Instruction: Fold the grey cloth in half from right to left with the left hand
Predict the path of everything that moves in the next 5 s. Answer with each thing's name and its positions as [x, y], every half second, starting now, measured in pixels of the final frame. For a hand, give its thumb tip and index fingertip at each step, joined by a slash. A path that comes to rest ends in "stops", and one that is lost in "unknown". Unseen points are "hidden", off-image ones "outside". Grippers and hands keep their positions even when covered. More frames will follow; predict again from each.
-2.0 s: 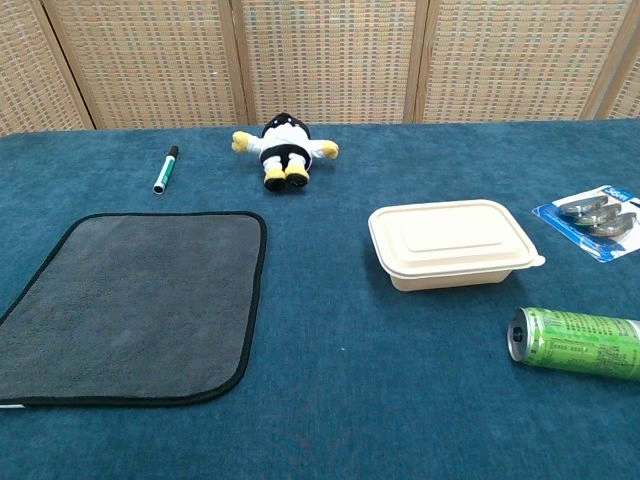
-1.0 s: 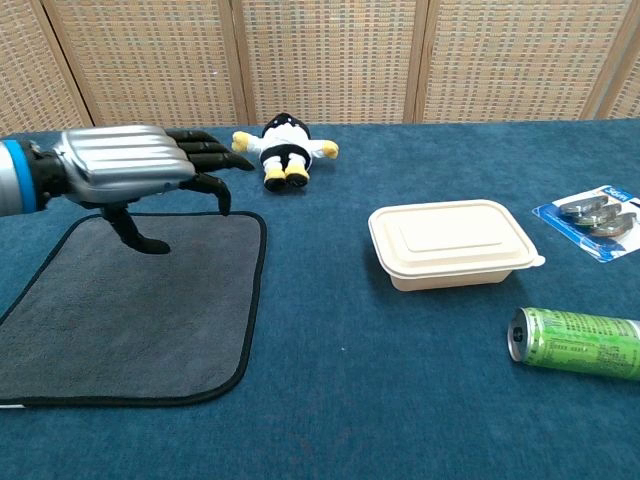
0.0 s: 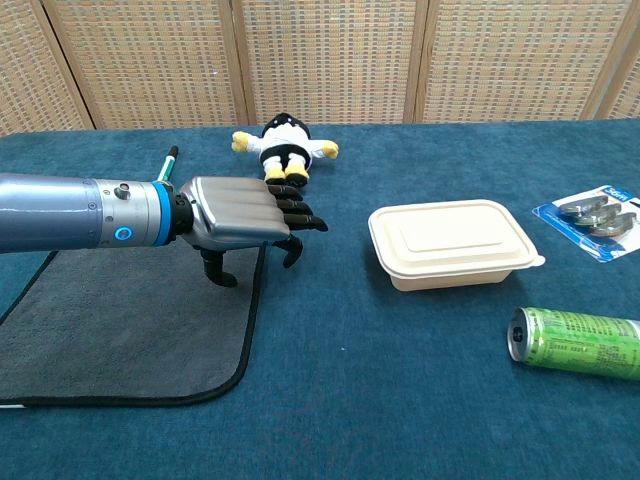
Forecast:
grey and green cloth: [132, 310] [132, 310] [131, 310] [129, 310] [129, 310] [123, 309] [107, 308] [94, 303] [81, 303] [75, 302] [70, 300]
silver robot hand with black fingers: [234, 283]/[286, 265] [228, 284]/[264, 271] [225, 284]/[249, 273] [228, 281]/[236, 270] [229, 278]/[235, 270] [213, 266]/[220, 257] [149, 259]/[157, 250] [90, 267]/[99, 258] [56, 278]/[66, 270] [35, 279]/[45, 271] [23, 279]/[33, 271]

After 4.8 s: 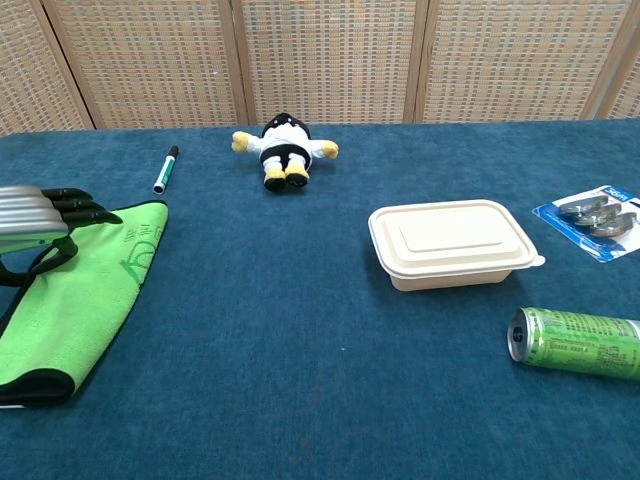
silver robot hand with black fingers: [24, 279]/[33, 271] [22, 278]/[32, 270] [19, 277]/[28, 269] [14, 274]/[23, 266] [10, 274]/[79, 224] [3, 293]/[47, 256] [0, 332]/[4, 316] [0, 358]/[0, 343] [0, 371]/[0, 359] stops

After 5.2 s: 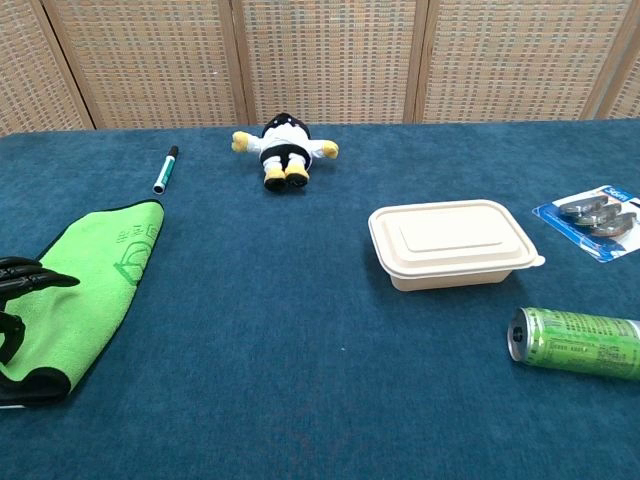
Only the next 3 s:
silver robot hand with black fingers: [0, 372]/[2, 362] [0, 380]/[0, 363] [0, 380]/[0, 357] [0, 305]/[2, 243] [0, 275]/[5, 204] [0, 335]/[36, 279] outside

